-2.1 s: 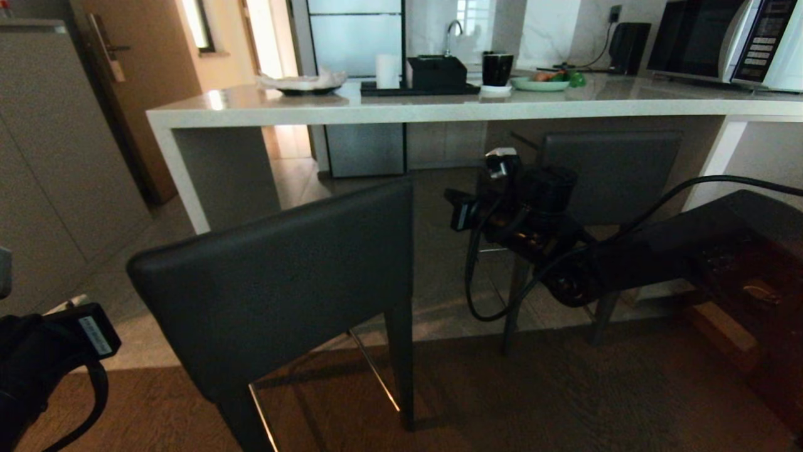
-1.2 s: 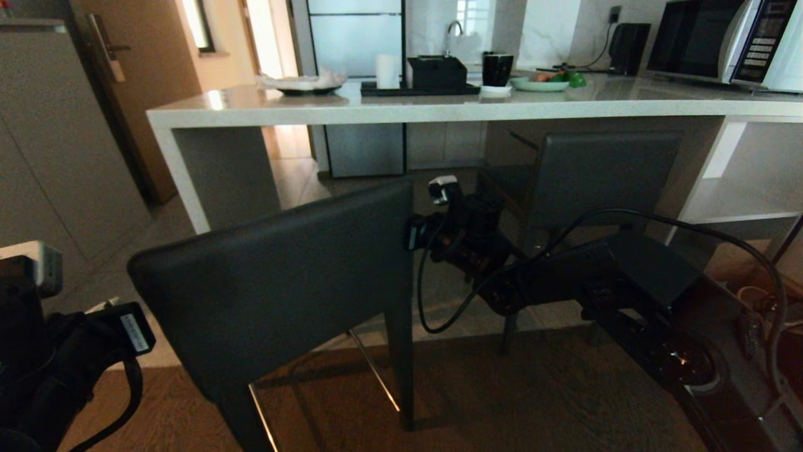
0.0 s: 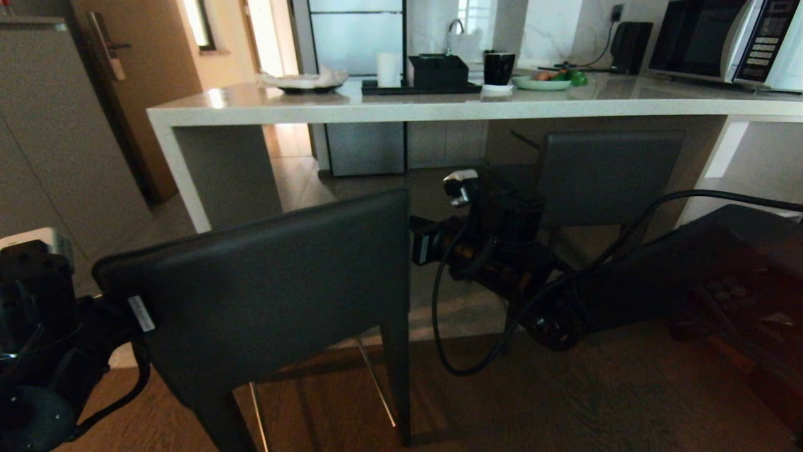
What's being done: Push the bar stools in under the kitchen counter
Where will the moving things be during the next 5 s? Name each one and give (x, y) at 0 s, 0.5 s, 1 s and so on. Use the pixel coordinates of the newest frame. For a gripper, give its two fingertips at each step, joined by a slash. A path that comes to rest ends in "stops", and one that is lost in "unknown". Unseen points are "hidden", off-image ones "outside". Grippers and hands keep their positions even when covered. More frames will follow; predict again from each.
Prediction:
dark leather bar stool: (279, 309) (297, 314) (310, 314) (320, 314) (316, 315) (326, 307) (329, 303) (327, 302) (328, 305) stops
robot's left gripper: (147, 289)/(150, 288) (180, 290)/(183, 289) (229, 261)/(231, 261) (208, 272)/(210, 272) (216, 274)/(218, 273) (235, 260)/(237, 260) (229, 268)/(231, 268) stops
robot's right gripper: (385, 209)/(386, 209) (402, 223)/(403, 222) (442, 217)/(443, 217) (429, 232)/(430, 232) (417, 244)/(418, 244) (421, 241)/(422, 241) (422, 239)/(422, 239) (426, 239)/(427, 239) stops

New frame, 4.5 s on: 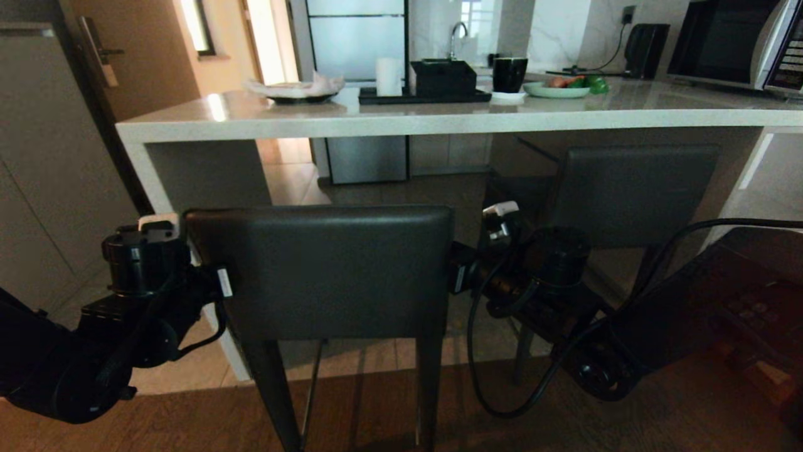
robot's left gripper: (231, 273)/(233, 272) (231, 273)/(233, 272) (232, 275)/(234, 275) (231, 276)/(233, 275) (203, 270)/(205, 270) (182, 285)/(185, 284) (111, 324)/(114, 324) outside outside outside outside
robot's right gripper: (429, 242)/(430, 242) (431, 241)/(432, 241) (433, 236)/(434, 236) (438, 234)/(439, 234) (459, 227)/(460, 227) (513, 243)/(514, 243) (675, 260)/(677, 260) outside outside outside outside

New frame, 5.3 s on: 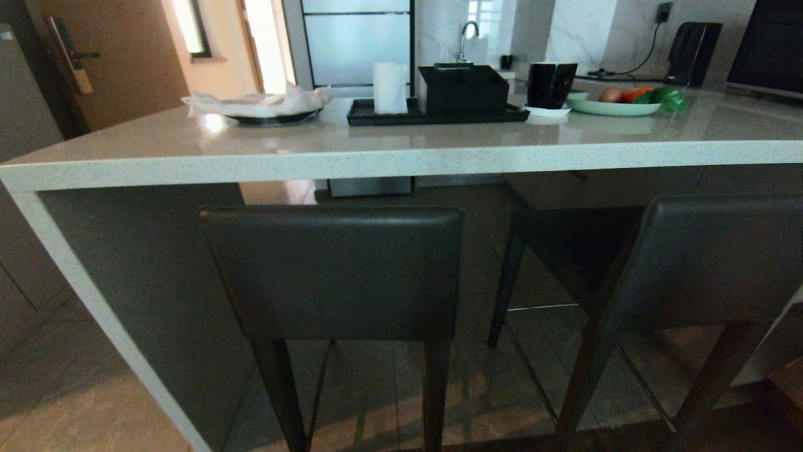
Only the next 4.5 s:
dark leather bar stool: (340, 303) (343, 311) (345, 320) (348, 329) (352, 346) (344, 350) (315, 349) (275, 348) (252, 347) (247, 347)

